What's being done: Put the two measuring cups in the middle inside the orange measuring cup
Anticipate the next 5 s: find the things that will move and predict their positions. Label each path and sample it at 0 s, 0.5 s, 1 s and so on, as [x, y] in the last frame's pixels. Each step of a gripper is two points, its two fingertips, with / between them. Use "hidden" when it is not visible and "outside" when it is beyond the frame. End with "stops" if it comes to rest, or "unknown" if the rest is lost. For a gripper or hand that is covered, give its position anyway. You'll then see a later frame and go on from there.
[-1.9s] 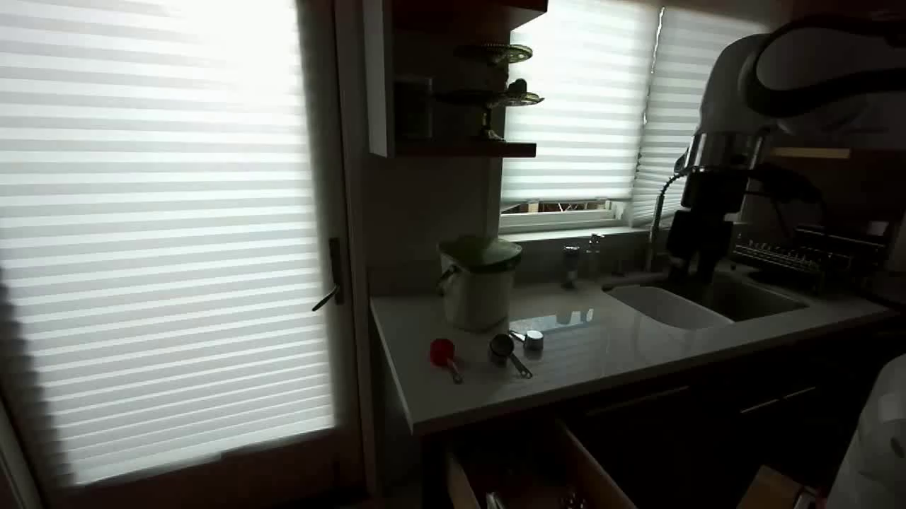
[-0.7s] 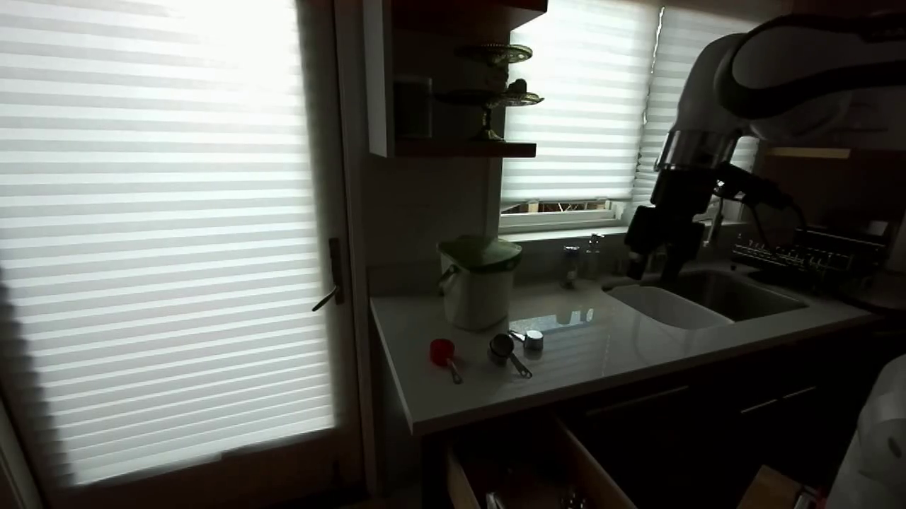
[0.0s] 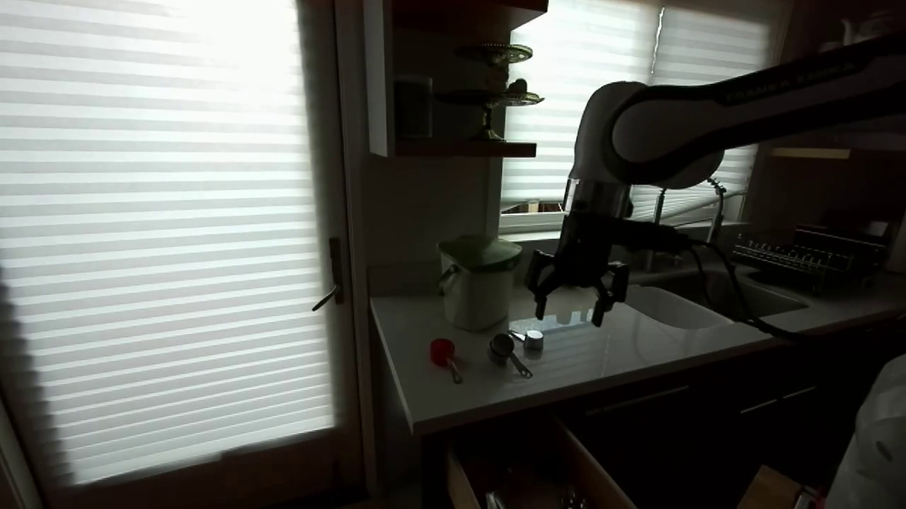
gripper: [594, 324]/[542, 319] [565, 328]/[514, 323] [561, 324]/[511, 321] [548, 335]/[505, 337] [540, 345]/[504, 351] [534, 345]/[501, 354] [533, 344]/[501, 353] [527, 347]/[497, 358] [529, 355]/[504, 367] [517, 360]/[509, 364] [513, 357]/[507, 360]

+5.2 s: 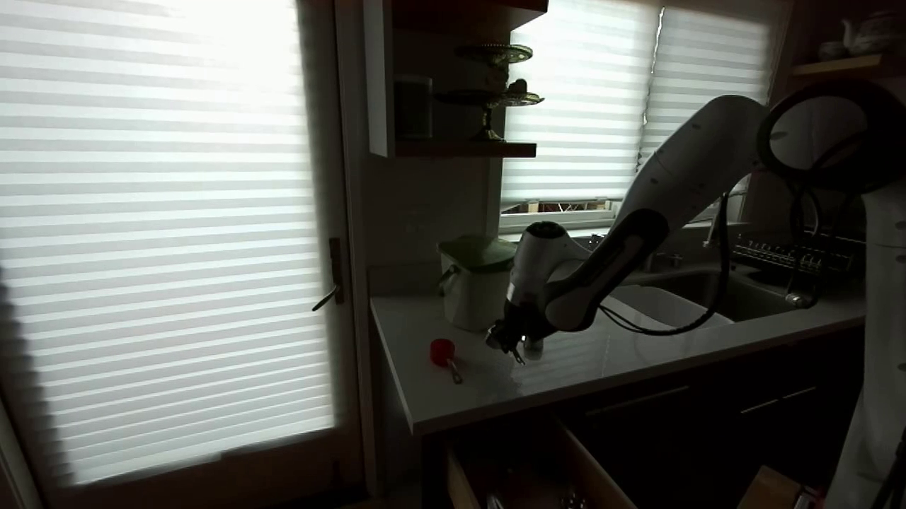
large steel measuring cup: [501, 339] [482, 318] [461, 322] [444, 328] [439, 336] [439, 340] [441, 343] [443, 346] stops
gripper: [511, 348]/[505, 351] [493, 326]/[487, 329] [476, 325]/[469, 329] [460, 339]/[453, 343] [454, 345]/[446, 348] [459, 349]/[452, 352] [461, 351]/[454, 354] [460, 355]/[452, 359] [463, 352]/[449, 358] [469, 340]/[438, 356] [471, 330]/[436, 342]

